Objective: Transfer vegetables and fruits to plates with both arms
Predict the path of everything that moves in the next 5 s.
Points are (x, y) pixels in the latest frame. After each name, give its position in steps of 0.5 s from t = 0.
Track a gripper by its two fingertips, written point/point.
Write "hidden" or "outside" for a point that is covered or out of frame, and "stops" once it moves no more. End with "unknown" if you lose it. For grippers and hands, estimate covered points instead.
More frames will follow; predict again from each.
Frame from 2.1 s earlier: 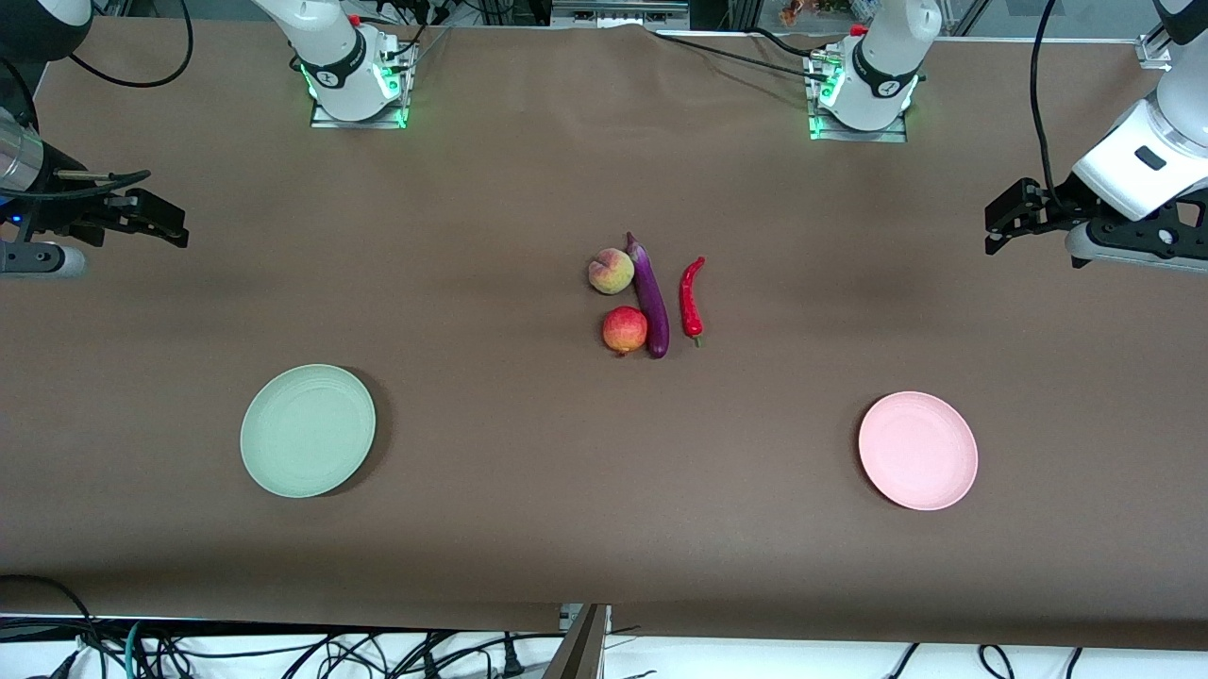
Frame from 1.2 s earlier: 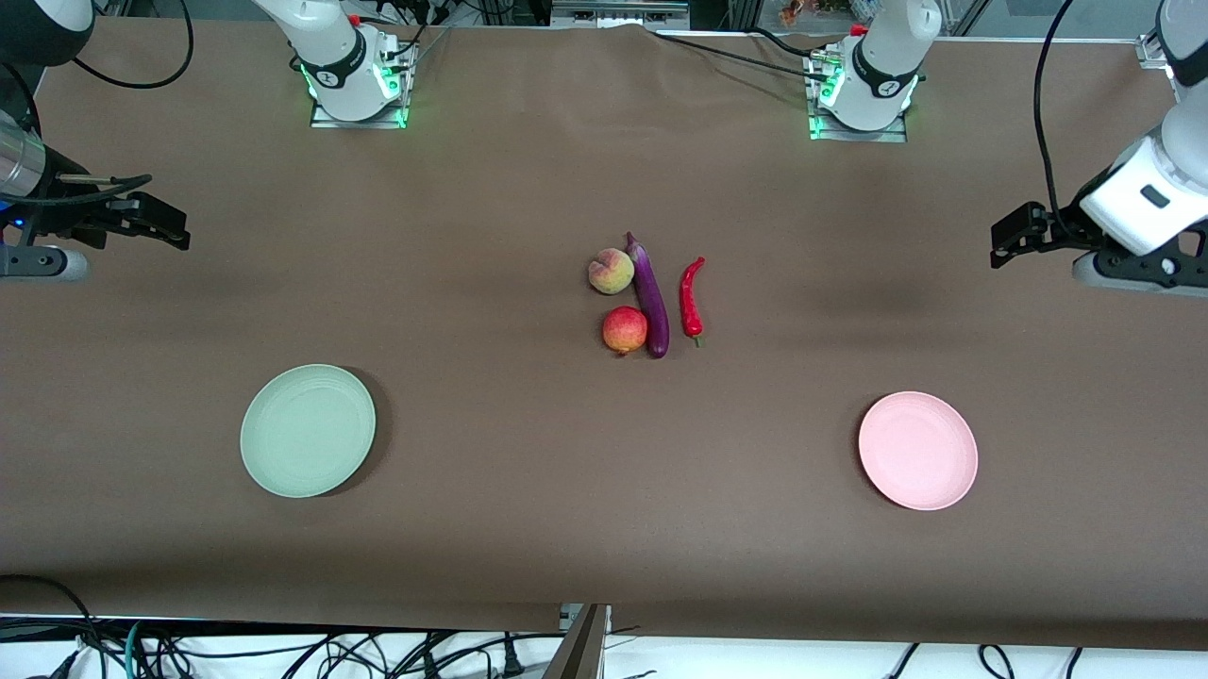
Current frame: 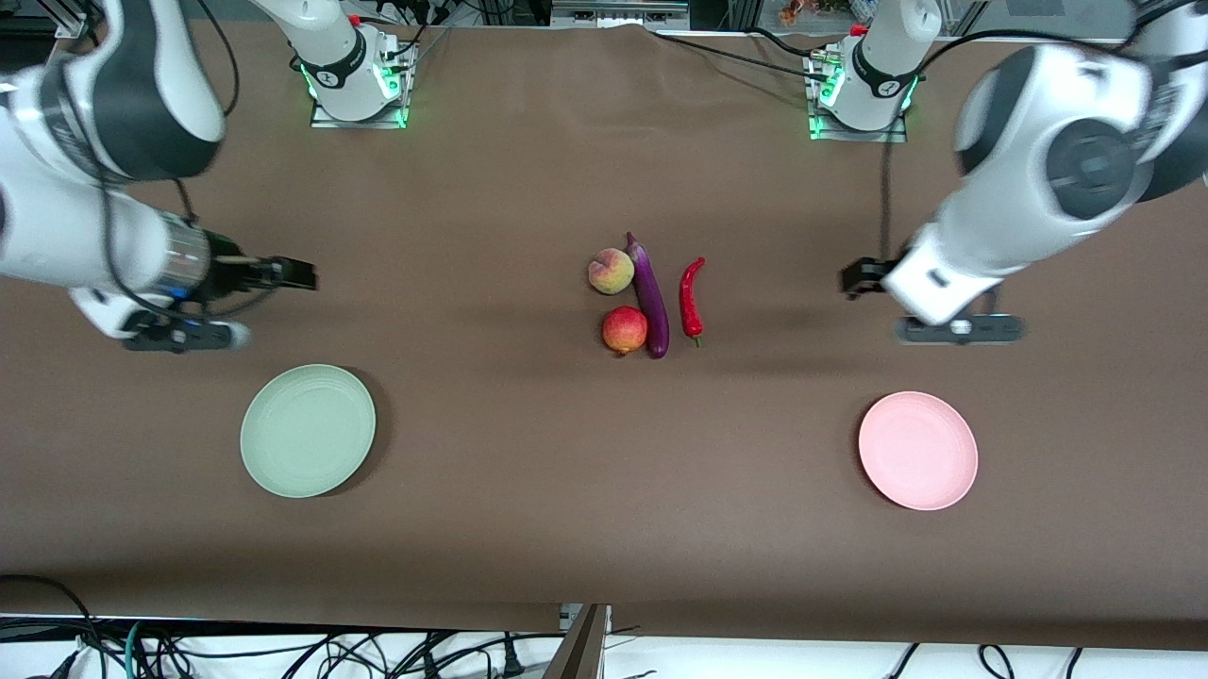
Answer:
yellow-pink peach: (610, 272) (610, 272) (610, 272) (610, 272) (610, 272) (610, 272) (611, 278) (599, 288) (444, 338) (306, 395) (285, 410)
red chili pepper: (691, 300) (691, 300) hidden hidden hidden (858, 403) (892, 449) stops
robot's left gripper: (850, 292)/(917, 292) (710, 300)/(766, 306) (683, 307)/(731, 314) (686, 310)/(708, 313) (731, 340)/(743, 342) (847, 407)/(861, 411) (888, 462)/(902, 467) (887, 449)/(903, 455) (874, 439)/(919, 457) (807, 379)/(864, 395) (691, 307)/(745, 316)
robot's right gripper: (254, 287)/(315, 285) (410, 294)/(467, 294) (500, 299)/(552, 301) (552, 280)/(603, 281) (565, 276)/(614, 277) (579, 268)/(627, 269) (587, 271)/(631, 271) (584, 275)/(624, 276) (419, 327)/(463, 326) (275, 394)/(317, 386) (263, 413)/(305, 404)

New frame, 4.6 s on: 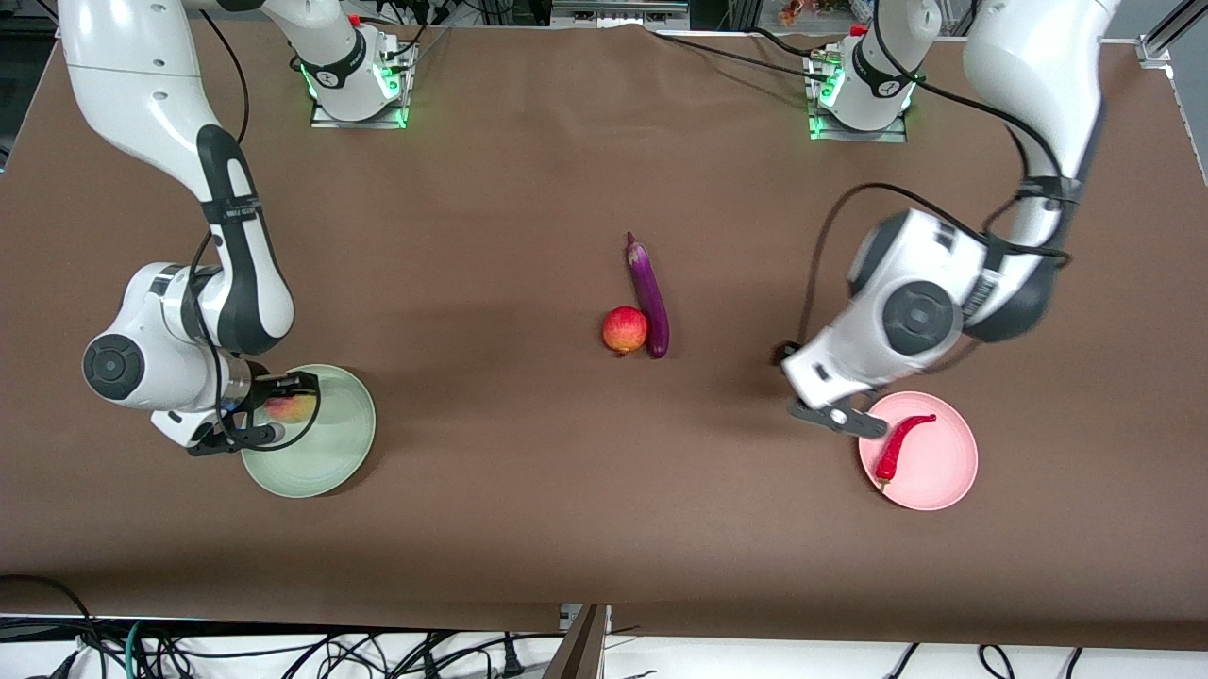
red pomegranate: (625, 330) (625, 330) (625, 330) (625, 330) (625, 330) (625, 330) (625, 330) (625, 330) (628, 334) (529, 376) (421, 396)
purple eggplant: (649, 298) (649, 298) (649, 298) (649, 298) (691, 320) (786, 371) (896, 432) (927, 447) stops
robot's left gripper: (788, 369)/(845, 384) (676, 300)/(729, 308) (620, 261)/(668, 268) (631, 289)/(671, 288) (657, 299)/(675, 297) (760, 351)/(780, 349) (889, 413)/(912, 418) (922, 428)/(943, 436) (927, 439)/(947, 449) (932, 437)/(952, 446) (918, 433)/(961, 454)
robot's right gripper: (269, 398)/(311, 391) (263, 413)/(305, 405) (245, 432)/(299, 421) (314, 416)/(364, 413) (413, 389)/(462, 393) (530, 358)/(579, 367) (597, 332)/(645, 338) (598, 336)/(645, 340) (608, 333)/(649, 337) (526, 369)/(569, 373) (326, 411)/(372, 407)

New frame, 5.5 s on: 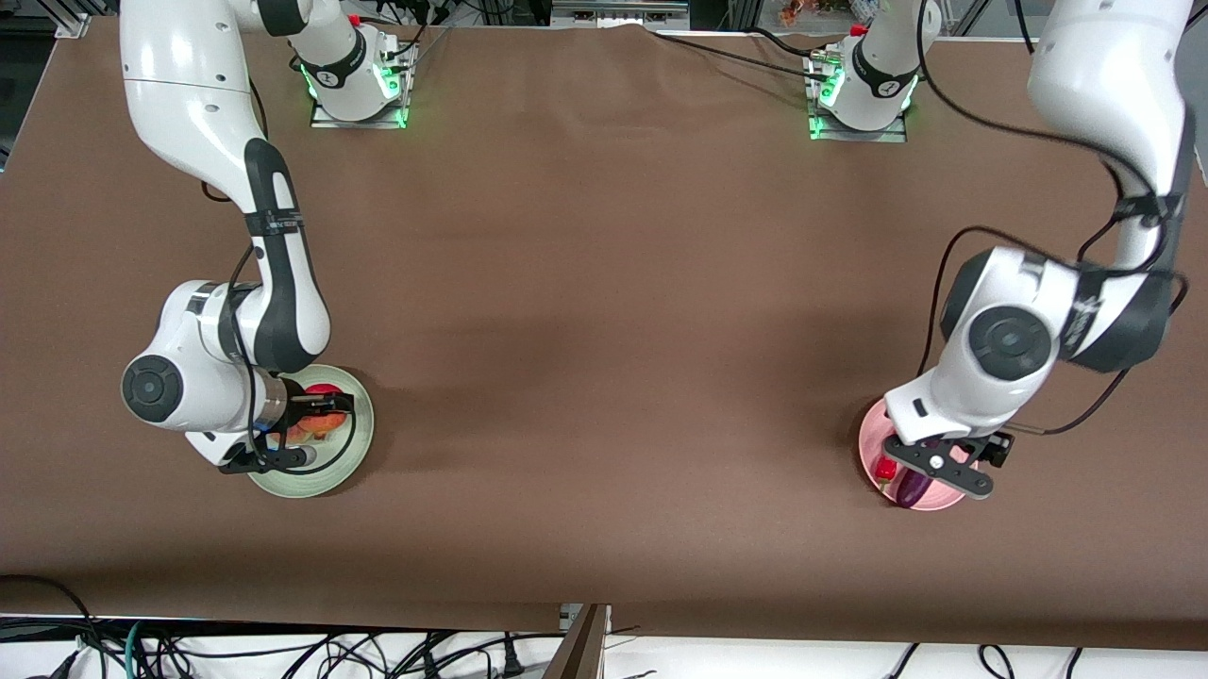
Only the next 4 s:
yellow-pink peach: (289, 419) hidden hidden hidden hidden (253, 436) stops
robot's left gripper: (906, 428)/(968, 456) (911, 377)/(981, 401) (1018, 323)/(1097, 332) (1024, 260)/(1102, 267) (1014, 251)/(1089, 259) stops
robot's right gripper: (302, 413)/(345, 408) (312, 415)/(356, 411) (327, 422)/(371, 416) (316, 425)/(360, 419) (295, 435)/(347, 429) (239, 429)/(297, 423) (171, 370)/(235, 362) (113, 280)/(188, 267) (91, 252)/(171, 243)

